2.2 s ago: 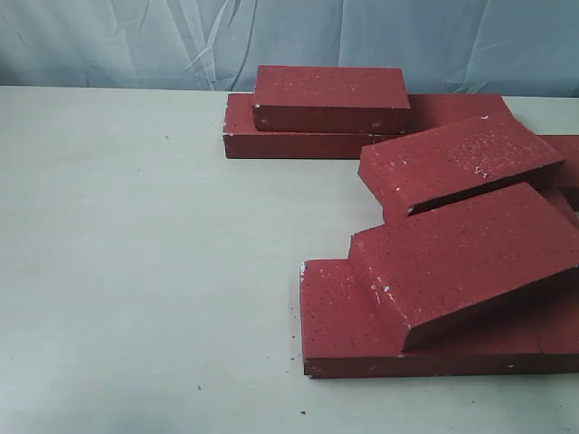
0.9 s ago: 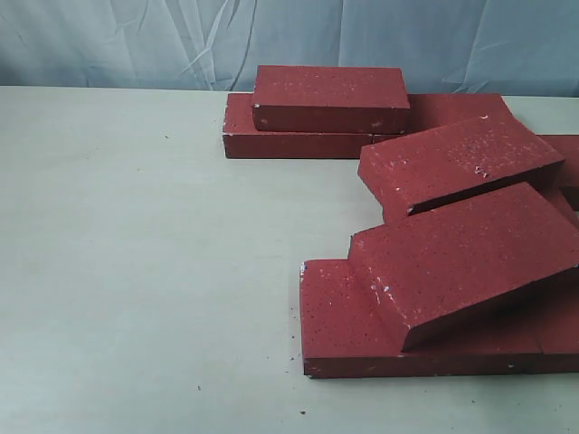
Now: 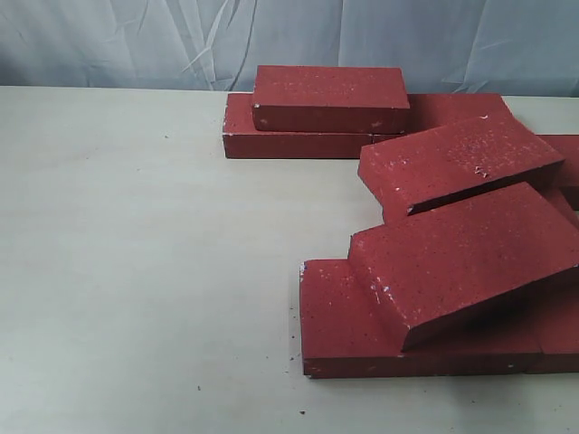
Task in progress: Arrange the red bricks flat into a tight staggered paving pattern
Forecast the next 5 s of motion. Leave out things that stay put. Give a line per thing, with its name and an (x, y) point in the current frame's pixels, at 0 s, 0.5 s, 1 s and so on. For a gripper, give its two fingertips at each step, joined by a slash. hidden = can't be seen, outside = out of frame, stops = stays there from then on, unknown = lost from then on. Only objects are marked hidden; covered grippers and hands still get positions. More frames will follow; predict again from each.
red brick with white chips: (460, 168) (460, 168) (460, 168) (460, 168) (460, 168) (459, 168) (461, 167) (463, 150) (438, 135) (357, 137) (286, 158)
robot's left gripper: outside (95, 103)/(96, 103) (225, 174)/(225, 174) (320, 180)/(321, 180) (368, 187)/(369, 187) (381, 188)/(381, 188) (384, 182)/(384, 182) (382, 174)/(383, 175) (350, 146)/(351, 146) (259, 141)/(259, 142) (197, 153)/(197, 153)
robot's right gripper: outside outside outside (568, 117)/(568, 117) (561, 138)/(561, 138) (555, 151)/(555, 151) (544, 155)/(544, 155) (550, 127)/(550, 127) (521, 119)/(521, 119) (440, 129)/(440, 129) (373, 154)/(373, 154)

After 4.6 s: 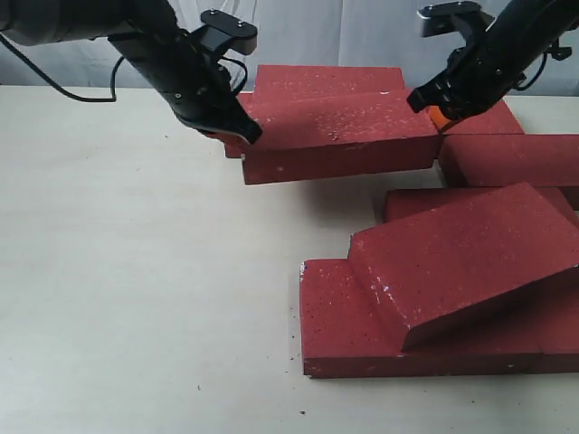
red brick with white chips: (339, 137) (273, 163) (269, 164) (264, 174) (262, 176) (262, 176) (262, 176) (262, 176) (268, 175) (273, 173) (273, 173)
robot's left gripper: (244, 141)/(244, 141) (189, 160)/(189, 161) (189, 160)/(189, 161) (174, 153)/(174, 153) (161, 184)/(161, 184) (153, 191)/(153, 191) (128, 190)/(128, 191) (163, 192)/(164, 192) (188, 195)/(188, 195) (189, 191)/(189, 191) (185, 184)/(185, 184)
robot's right gripper: (424, 132)/(424, 132) (363, 163)/(363, 163) (354, 176)/(354, 176) (358, 173)/(358, 173) (372, 140)/(372, 140) (362, 170)/(362, 170) (320, 139)/(320, 139) (286, 208)/(286, 208) (288, 204)/(288, 204) (295, 202)/(295, 202) (293, 199)/(293, 199)

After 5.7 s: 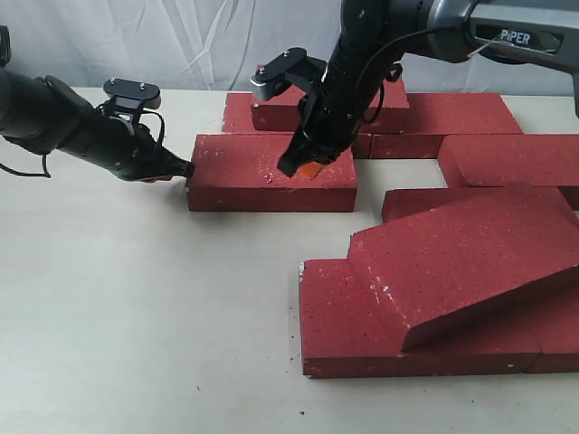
red brick with white chips: (273, 173) (279, 173) (285, 173) (293, 173) (301, 173) (306, 173) (314, 173) (319, 173) (328, 173) (337, 173) (345, 173)
robot's left gripper: (176, 175)/(176, 175) (199, 174)/(200, 175) (209, 182)/(209, 182) (217, 180)/(218, 180) (207, 172)/(208, 173) (227, 183)/(227, 183) (231, 177)/(231, 177) (242, 181)/(243, 181) (252, 182)/(253, 182) (259, 174)/(259, 174) (263, 185)/(263, 185)
robot's right gripper: (303, 174)/(303, 174) (289, 186)/(289, 186) (295, 203)/(295, 203) (292, 197)/(292, 197) (294, 189)/(294, 189) (293, 196)/(293, 196) (289, 197)/(289, 197) (302, 199)/(302, 199) (312, 191)/(312, 191) (376, 126)/(376, 126) (436, 139)/(436, 139)

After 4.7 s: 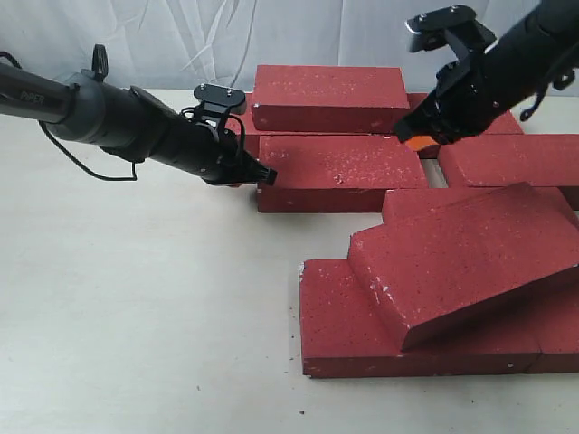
red brick with white chips: (341, 173) (348, 173) (355, 173) (364, 173) (375, 173) stops
robot's left gripper: (263, 178)/(264, 178) (264, 184)/(264, 184) (283, 181)/(283, 181) (288, 183)/(288, 183) (300, 186)/(300, 186) (275, 185)/(276, 185) (300, 193)/(300, 193) (266, 165)/(266, 165) (264, 187)/(264, 188) (326, 293)/(326, 293) (354, 286)/(354, 286)
robot's right gripper: (410, 142)/(410, 142) (438, 129)/(438, 129) (438, 130)/(438, 130) (438, 130)/(438, 130) (438, 130)/(438, 130) (438, 130)/(438, 130) (438, 130)/(438, 130) (452, 129)/(452, 129) (575, 156)/(575, 156) outside (575, 211)/(575, 211)

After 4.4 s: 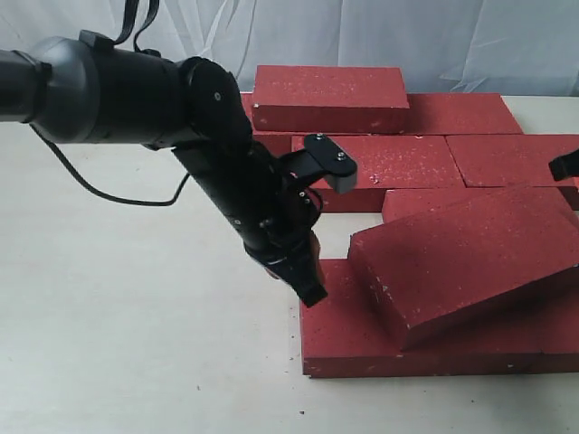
red brick: (470, 263) (470, 263) (467, 263) (433, 242) (325, 200) (212, 193) (165, 221) (173, 233) stops
robot's left gripper: (321, 289)/(321, 289) (353, 286)/(353, 287) (356, 279)/(357, 279) (357, 275)/(357, 275) (216, 197)/(216, 198) (118, 167)/(118, 168) (82, 192)/(83, 192) (82, 199)/(82, 200) (77, 176)/(78, 176) (86, 203)/(87, 203) (96, 211)/(96, 211)
robot's right gripper: outside (577, 204)/(577, 204) (564, 219)/(564, 219) (547, 213)/(547, 213) (401, 141)/(401, 141) (292, 202)/(292, 202) (264, 221)/(264, 221) (289, 220)/(289, 220) (261, 238)/(261, 238) (215, 247)/(215, 247) (220, 247)/(220, 247)

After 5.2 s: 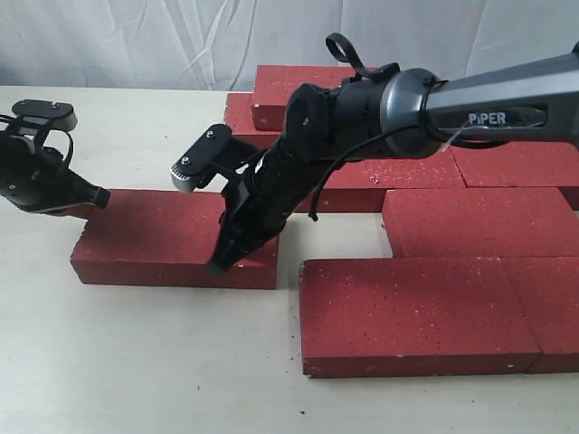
red brick: (178, 239) (188, 239) (193, 241) (198, 244) (199, 244) (199, 244) (200, 243) (200, 243) (200, 242) (203, 242) (215, 241)
robot's left gripper: (99, 214)/(99, 214) (103, 216)/(103, 216) (106, 212)/(106, 212) (106, 212)/(106, 212) (106, 212)/(106, 212) (106, 211)/(106, 211) (109, 212)/(110, 212) (108, 204)/(108, 204) (105, 206)/(105, 206) (113, 225)/(113, 225) (133, 214)/(134, 214)
robot's right gripper: (225, 250)/(225, 250) (241, 251)/(241, 251) (253, 248)/(253, 248) (234, 302)/(234, 302) (264, 313)/(264, 313) (270, 293)/(270, 293) (275, 284)/(275, 284) (292, 210)/(292, 210) (318, 199)/(318, 199) stops

